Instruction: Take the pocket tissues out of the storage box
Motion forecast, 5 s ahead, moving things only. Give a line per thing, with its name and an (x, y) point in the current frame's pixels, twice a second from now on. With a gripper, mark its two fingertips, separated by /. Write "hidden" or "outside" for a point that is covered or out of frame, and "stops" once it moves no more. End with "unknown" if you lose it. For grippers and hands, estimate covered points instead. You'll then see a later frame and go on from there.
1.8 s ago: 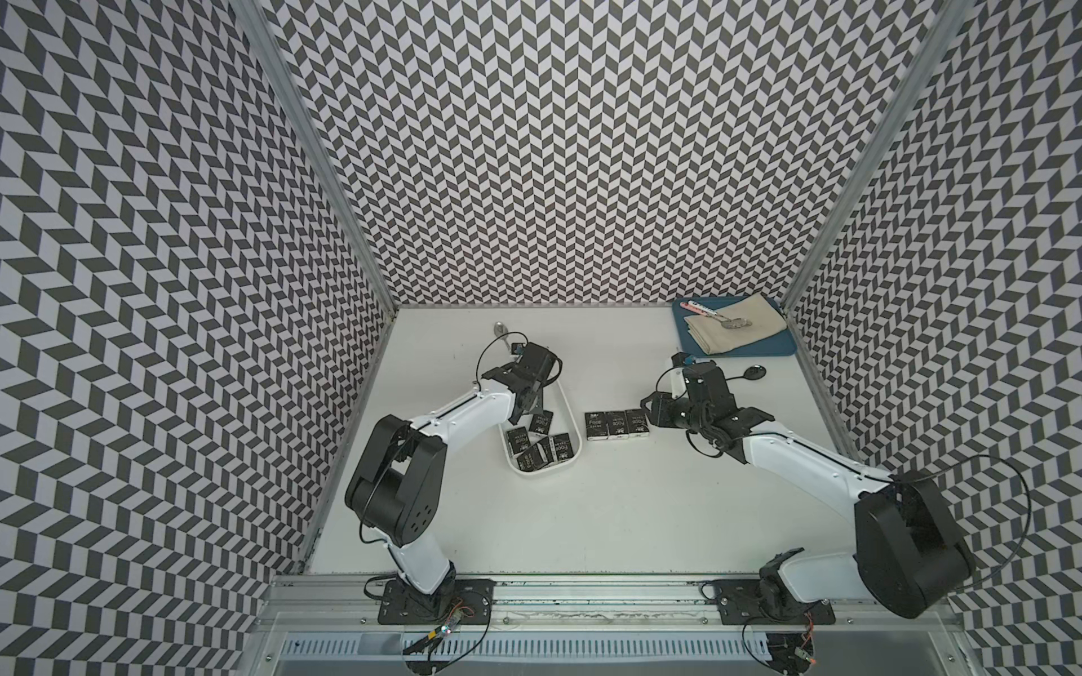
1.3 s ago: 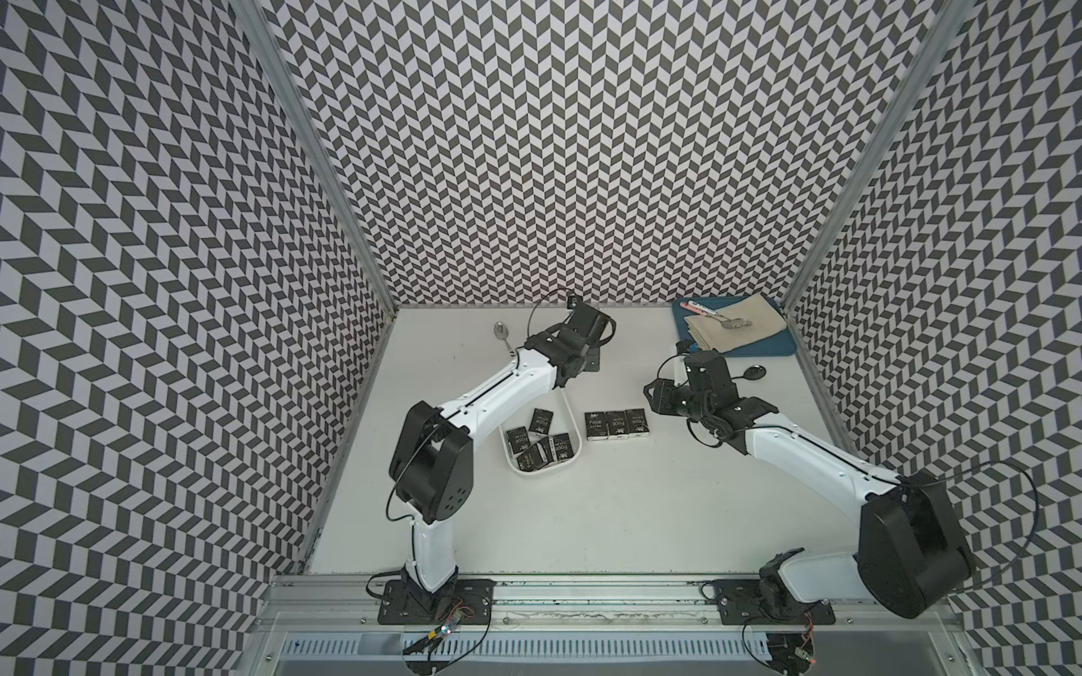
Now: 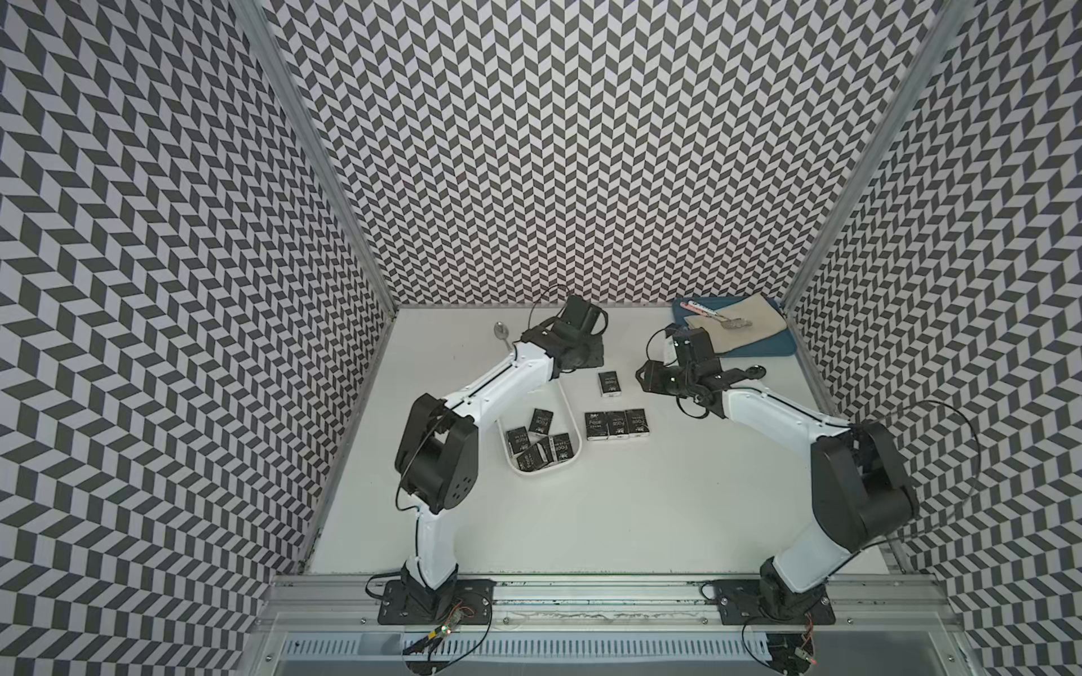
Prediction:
black pocket tissue pack: (609, 382) (609, 382) (609, 382) (609, 382) (623, 382) (654, 382) (673, 401) (664, 419) (658, 421) stops
robot's left gripper: (586, 353)/(597, 353) (548, 388)/(559, 387) (534, 399)/(546, 398) (531, 396)/(543, 394) (529, 394)/(542, 392) stops
robot's right gripper: (636, 374)/(652, 376) (617, 368)/(632, 368) (612, 380)/(626, 380) (610, 384)/(621, 384) (616, 381)/(622, 381) (659, 383)/(665, 384) (676, 403)/(683, 404) (667, 422)/(674, 422) (660, 425)/(667, 425) (658, 422)/(666, 423) (655, 402)/(669, 403)

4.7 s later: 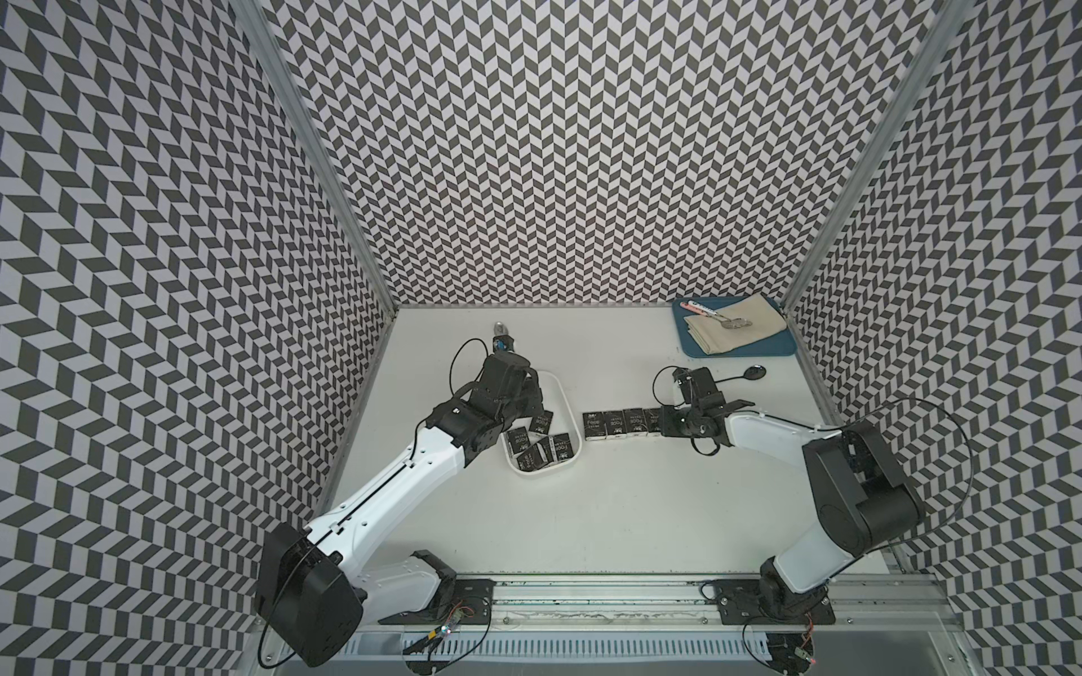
black pocket tissue pack: (541, 421) (541, 421) (541, 421) (541, 421) (541, 421) (541, 421) (543, 421) (541, 394) (581, 366) (594, 379) (598, 381)
robot's left gripper: (524, 388)/(539, 387) (525, 393)/(540, 391) (531, 413)/(545, 411) (533, 418)/(546, 416) (529, 416)/(542, 414) (531, 422)/(542, 420) (537, 418)/(539, 418) (533, 382)/(535, 381) (577, 358)/(579, 358) (591, 374)/(594, 373) (589, 361)/(601, 359)
robot's right gripper: (657, 422)/(668, 423) (656, 388)/(670, 389) (650, 391)/(664, 392) (647, 395)/(662, 395) (647, 399)/(662, 399) (646, 400)/(661, 400) (644, 401)/(658, 401) (644, 399)/(659, 398) (645, 385)/(661, 385) (645, 388)/(661, 388) (633, 383)/(648, 383)

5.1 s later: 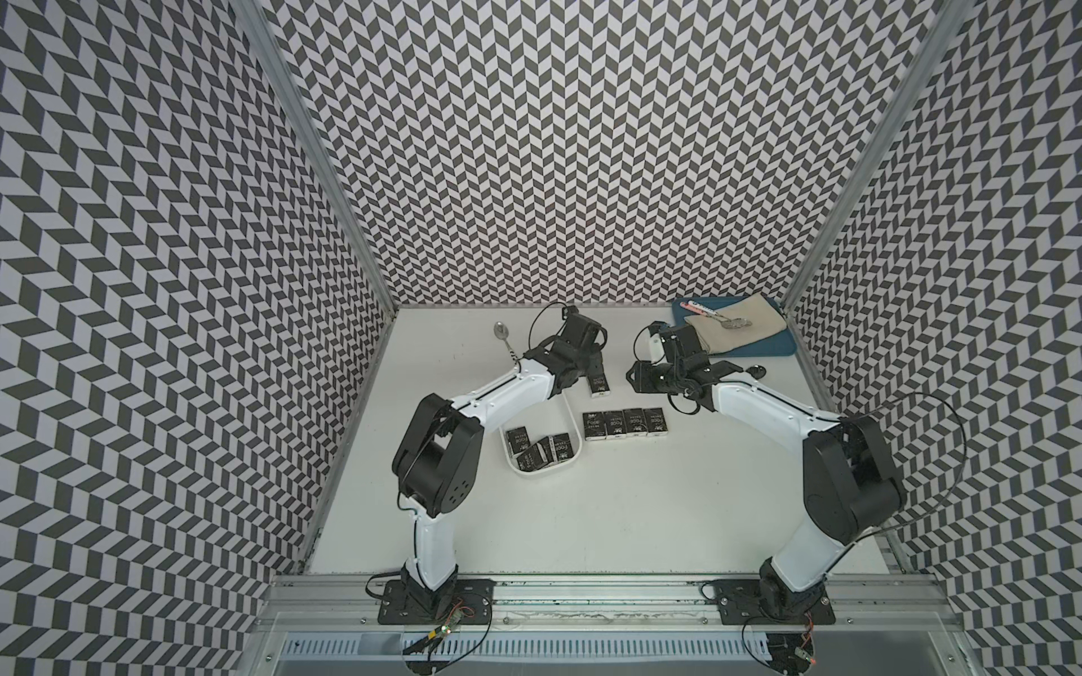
black pocket tissue pack: (598, 382) (598, 382) (597, 382) (595, 380) (617, 379) (660, 382) (674, 391) (682, 408) (679, 413) (675, 418) (673, 421)
robot's left gripper: (583, 357)/(595, 356) (547, 394)/(559, 392) (533, 408)/(545, 407) (535, 407)/(547, 405) stops
robot's right gripper: (626, 376)/(641, 376) (601, 373)/(615, 372) (597, 381)/(611, 380) (597, 383)/(605, 382) (627, 379)/(632, 379) (663, 384)/(669, 385) (677, 394)/(683, 394) (682, 417)/(690, 417) (676, 423)/(685, 423) (672, 426)/(684, 426) (671, 394)/(689, 393)

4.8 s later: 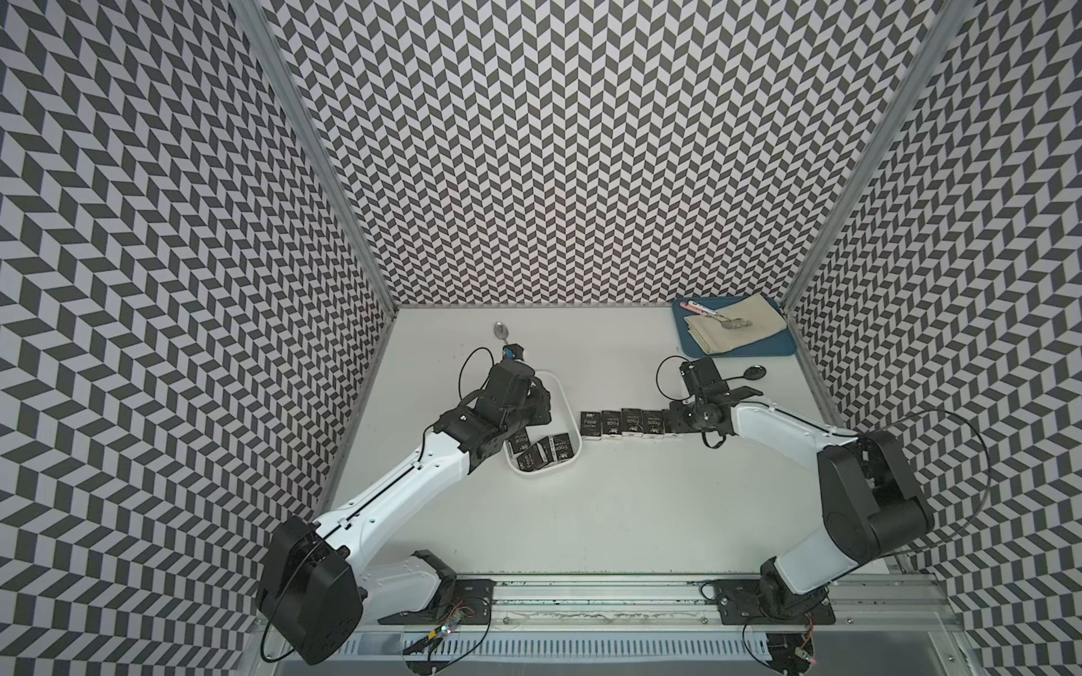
black pocket tissue pack: (517, 439) (517, 439) (518, 439) (519, 438) (521, 438) (524, 433) hidden (622, 482) stops
robot's left gripper: (536, 397)/(550, 396) (529, 418)/(545, 416) (521, 437)/(536, 435) (523, 437)/(530, 436) (526, 428)/(527, 428) (528, 414)/(529, 414) (602, 429)/(603, 429) (615, 477)/(619, 477) (601, 440)/(613, 440) (551, 423)/(564, 421) (538, 422)/(550, 419)
robot's right gripper: (672, 419)/(688, 418) (658, 390)/(675, 389) (648, 398)/(665, 396) (647, 398)/(664, 396) (646, 399)/(663, 397) (647, 398)/(664, 396) (656, 398)/(674, 397) (676, 400)/(695, 400) (664, 424)/(681, 423) (637, 480)/(654, 479) (626, 495)/(642, 495)

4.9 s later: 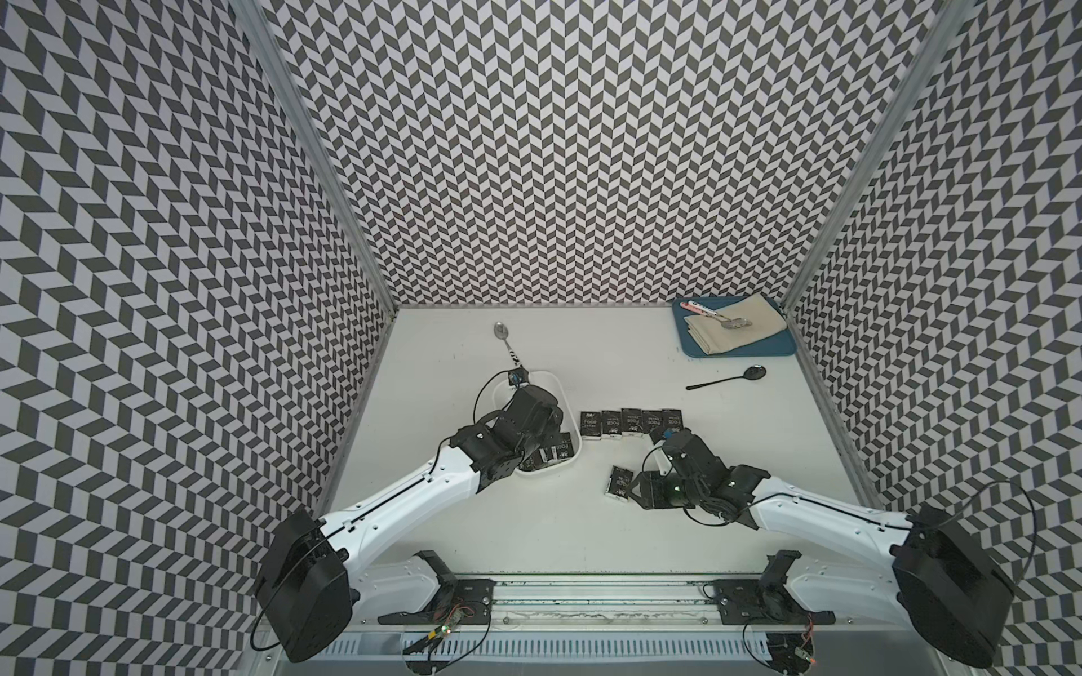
black pocket tissue pack: (620, 483) (620, 483) (619, 482) (612, 473) (609, 472) (606, 470) (598, 463) (593, 454) stops
robot's right gripper: (626, 492)/(643, 492) (622, 494)/(637, 495) (621, 494)/(630, 494) (617, 482)/(626, 481) (613, 477)/(627, 476) (609, 478)/(619, 477) (598, 468)/(607, 467) (593, 459)/(602, 459) (593, 455)/(602, 456) (594, 454)/(605, 454) (593, 436)/(606, 437)

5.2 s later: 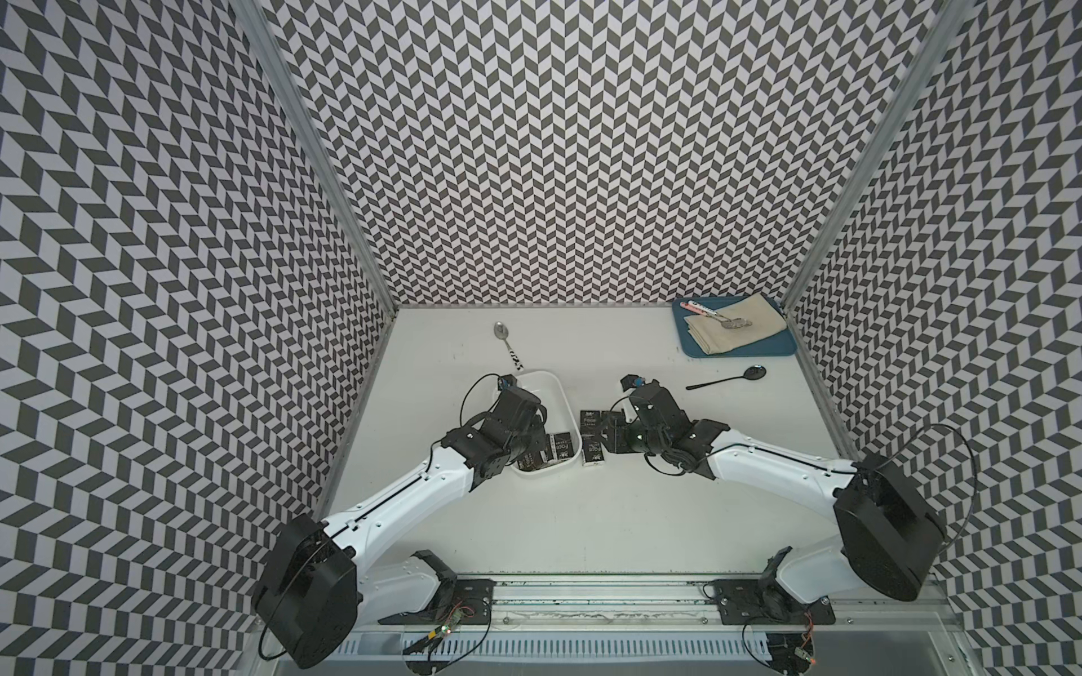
black pocket tissue pack: (529, 458) hidden hidden hidden hidden hidden hidden hidden hidden (634, 480) (640, 478)
robot's left gripper: (527, 430)/(540, 427) (529, 458)/(544, 456) (529, 458)/(544, 456) (534, 452)/(540, 451) (532, 443)/(533, 443) (536, 417)/(536, 417) (551, 412)/(551, 412) (595, 439)/(596, 439) (615, 467)/(615, 467) (629, 474)/(629, 474) (627, 444)/(637, 443)
robot's right gripper: (596, 432)/(609, 432) (603, 435)/(617, 435) (605, 434)/(620, 434) (605, 434)/(619, 434) (605, 434)/(619, 434) (605, 435)/(619, 434) (618, 427)/(633, 427) (649, 446)/(664, 447) (653, 449)/(670, 450) stops

